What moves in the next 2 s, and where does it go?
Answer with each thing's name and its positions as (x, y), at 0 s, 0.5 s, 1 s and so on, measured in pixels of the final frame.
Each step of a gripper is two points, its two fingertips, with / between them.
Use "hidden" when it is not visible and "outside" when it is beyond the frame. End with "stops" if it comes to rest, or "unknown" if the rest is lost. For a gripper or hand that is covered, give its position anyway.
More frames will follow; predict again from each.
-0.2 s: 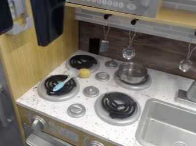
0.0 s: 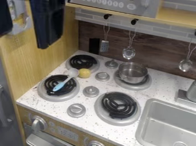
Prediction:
black robot gripper: (0, 38)/(42, 48) (42, 40)/(81, 45) (72, 45)/(102, 48) (85, 54)/(111, 56) (93, 59)/(117, 60)

